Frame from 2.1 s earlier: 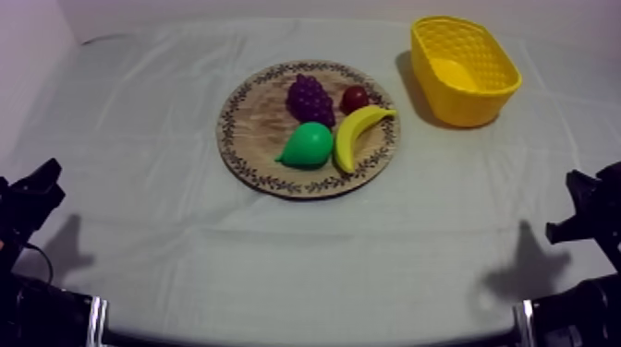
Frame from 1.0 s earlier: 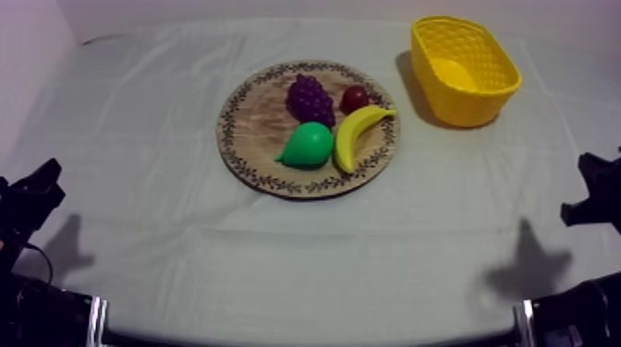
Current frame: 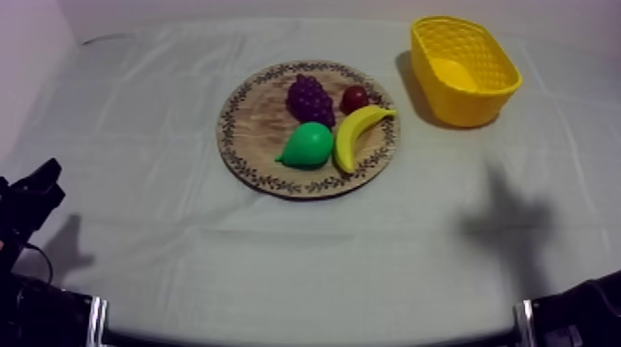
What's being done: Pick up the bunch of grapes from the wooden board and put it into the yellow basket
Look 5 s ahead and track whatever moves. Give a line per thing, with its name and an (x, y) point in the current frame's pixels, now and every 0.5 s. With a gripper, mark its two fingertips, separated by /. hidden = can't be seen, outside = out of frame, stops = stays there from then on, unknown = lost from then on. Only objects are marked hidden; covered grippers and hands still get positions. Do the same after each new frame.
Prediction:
robot's right gripper: outside outside outside outside outside outside outside (304, 18)/(304, 18) (297, 28)/(315, 24) (274, 54)/(347, 35) (279, 74)/(346, 56)

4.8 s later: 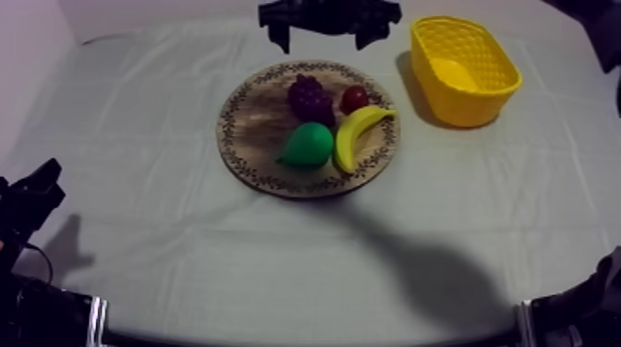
purple grape bunch: (310, 100) (310, 100) (310, 100) (312, 101) (312, 102) (313, 101) (319, 89) (379, 74) (428, 55) (476, 37) (488, 37)
robot's right gripper: (278, 60)/(350, 42) (280, 94)/(342, 76) (274, 117)/(330, 98) (274, 118)/(327, 99) (281, 114)/(322, 100) (285, 112)/(324, 99) (294, 98)/(333, 82) (349, 80)/(388, 62) (454, 78)/(496, 66) (476, 42)/(518, 40) (447, 9)/(485, 9)

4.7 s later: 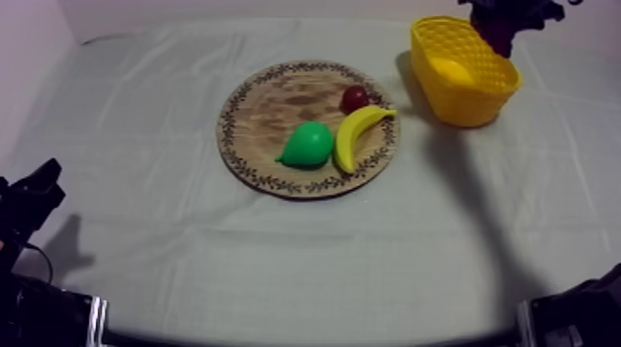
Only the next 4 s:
purple grape bunch: (496, 30) (483, 41) (470, 52) (471, 70) (468, 76) stops
robot's right gripper: (468, 24)/(508, 23) (438, 16)/(474, 15) (436, 61)/(469, 58) (437, 54)/(487, 54) (463, 52)/(509, 52) (503, 91)/(523, 89) (547, 176)/(553, 174) (566, 193)/(567, 193) (571, 187)/(571, 187)

